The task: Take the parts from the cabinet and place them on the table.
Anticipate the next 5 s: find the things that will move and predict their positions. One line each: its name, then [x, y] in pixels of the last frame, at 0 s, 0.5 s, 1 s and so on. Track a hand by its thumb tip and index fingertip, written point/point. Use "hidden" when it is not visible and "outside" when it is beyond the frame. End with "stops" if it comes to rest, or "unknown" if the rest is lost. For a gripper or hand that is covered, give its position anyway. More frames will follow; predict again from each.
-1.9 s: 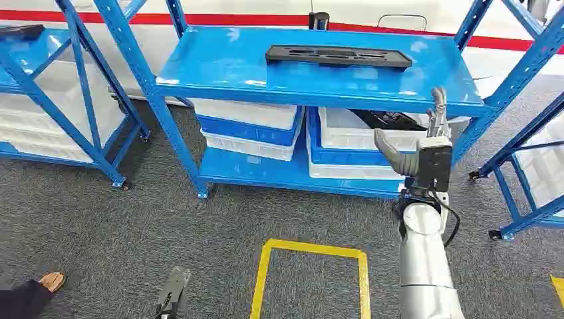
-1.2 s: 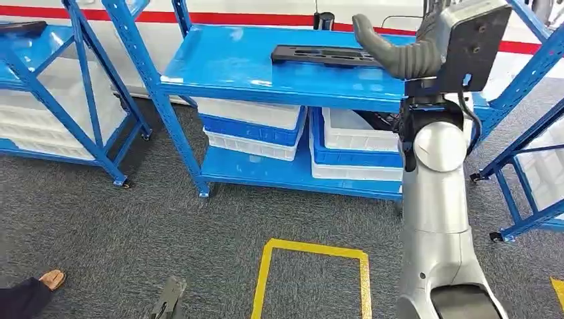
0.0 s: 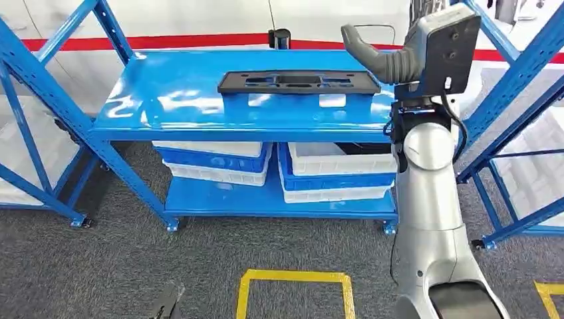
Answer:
black license plate holder: [299, 82] [291, 102] [284, 123] [283, 138] [293, 145] [291, 145] [290, 145] [290, 145] [290, 146] [290, 146] [296, 151]
right robot hand: [347, 27]/[418, 0] [345, 32]/[415, 0] [343, 37]/[412, 0] [334, 47]/[401, 1] [315, 62]/[378, 2] [278, 138]/[284, 96] [263, 182]/[244, 143] [282, 180]/[275, 131] [294, 177]/[289, 132] [300, 167]/[296, 137] [306, 169]/[303, 148]

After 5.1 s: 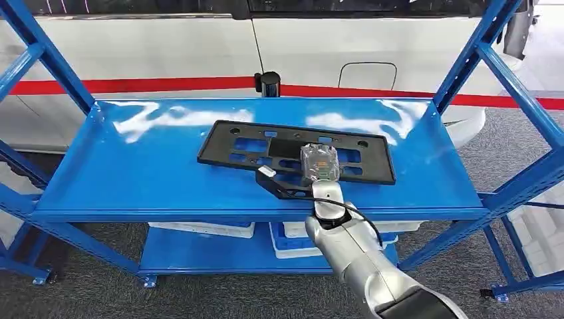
black license plate holder: [297, 152] [347, 75] [451, 23] [434, 11] [425, 15] [426, 20] [426, 25] [423, 44] [414, 66] [413, 63] [420, 59]
right robot hand: [308, 170]/[304, 149] [358, 95]/[366, 79] [449, 53]/[465, 21] [401, 31]/[439, 26] [388, 34]/[428, 38] [391, 42]/[429, 46] [394, 49]/[430, 55] [385, 79]/[416, 83] [368, 113]/[397, 115] [370, 105]/[399, 109] [377, 98]/[405, 102]
left robot hand: outside [204, 318]/[204, 313] [206, 318]/[209, 299] [187, 318]/[189, 309] outside outside outside outside outside outside outside

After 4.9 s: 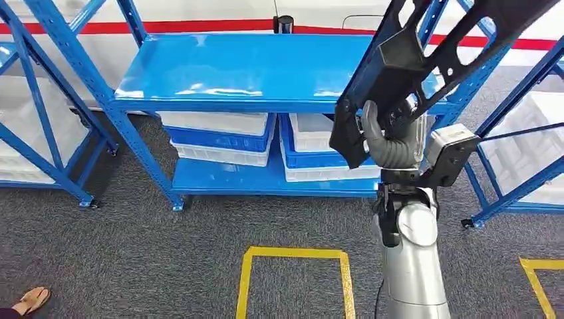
black license plate holder: [416, 62] [435, 48] [418, 33] [414, 32] [412, 36] [409, 41] [410, 46] [409, 47] [403, 46] [397, 45] [391, 44]
right robot hand: [370, 103]/[399, 106] [404, 79]/[428, 86] [383, 63]/[409, 70] [381, 63]/[405, 69] [379, 69]/[404, 74] [376, 73]/[401, 78] [378, 75]/[401, 81] [379, 76]/[401, 81] [376, 75]/[398, 79] [371, 73]/[395, 75] [368, 73]/[392, 72]
human hand: outside outside outside outside outside outside outside outside [21, 100]/[28, 104] [45, 89]/[52, 93] [85, 70]/[92, 75]

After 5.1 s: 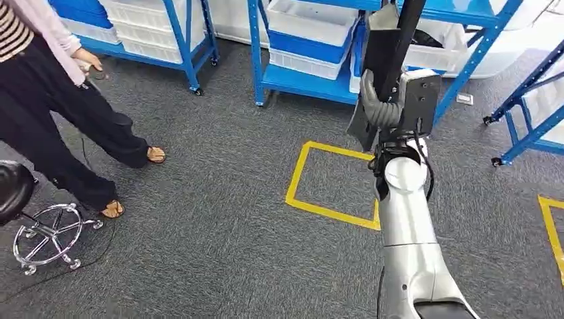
black license plate holder: [389, 44] [447, 6] [462, 2] [472, 10] [475, 4] [486, 19] [487, 20] [476, 15] [468, 14] stops
right robot hand: [367, 72]/[391, 70] [429, 26]/[457, 28] [446, 17]/[474, 21] [454, 26]/[481, 30] [458, 16]/[485, 21] [470, 31]/[496, 35] [468, 33]/[496, 37] [460, 25]/[487, 28] [454, 23]/[479, 26] [451, 28]/[476, 31] [450, 26]/[475, 30]
human hand: [95, 65]/[102, 70] [167, 43]/[172, 49] [206, 34]/[212, 40] [242, 36]/[247, 41] [281, 35]/[285, 42] [320, 37]/[323, 43] [349, 39]/[351, 45] [397, 44]/[398, 51] [453, 53]/[454, 59] [503, 75]/[502, 82] outside

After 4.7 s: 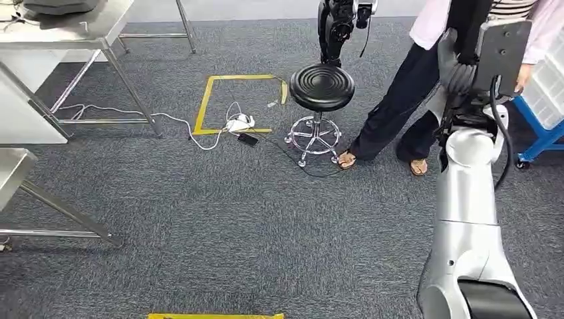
black license plate holder: [466, 19] [464, 16] [464, 16] [464, 18] [458, 18] [443, 14] [433, 19] [420, 14] [400, 13] [384, 13] [382, 14]
right robot hand: [450, 31]/[476, 33] [450, 24]/[474, 28] [451, 25]/[475, 28] [452, 27]/[476, 30] [444, 31]/[469, 32] [431, 28]/[454, 29] [423, 35]/[444, 34] [409, 29]/[431, 29] [392, 31]/[412, 28] [377, 30]/[397, 28] [374, 31]/[395, 29]

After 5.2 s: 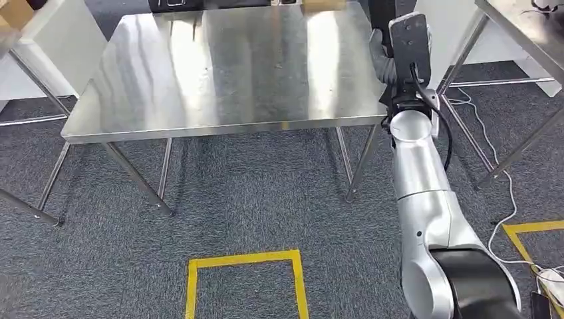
black license plate holder: [384, 15] [384, 17] [385, 19] [387, 20] [389, 21] [389, 22] [390, 26] [370, 41] [359, 77] [385, 109] [401, 128]
right robot hand: [376, 32]/[397, 30] [378, 35]/[397, 33] [379, 38]/[399, 35] [381, 40]/[401, 37] [382, 41]/[403, 38] [382, 42]/[403, 39] [386, 47]/[405, 40] [378, 61]/[390, 45] [369, 91]/[373, 72] [387, 117]/[389, 98] [398, 132]/[399, 114]

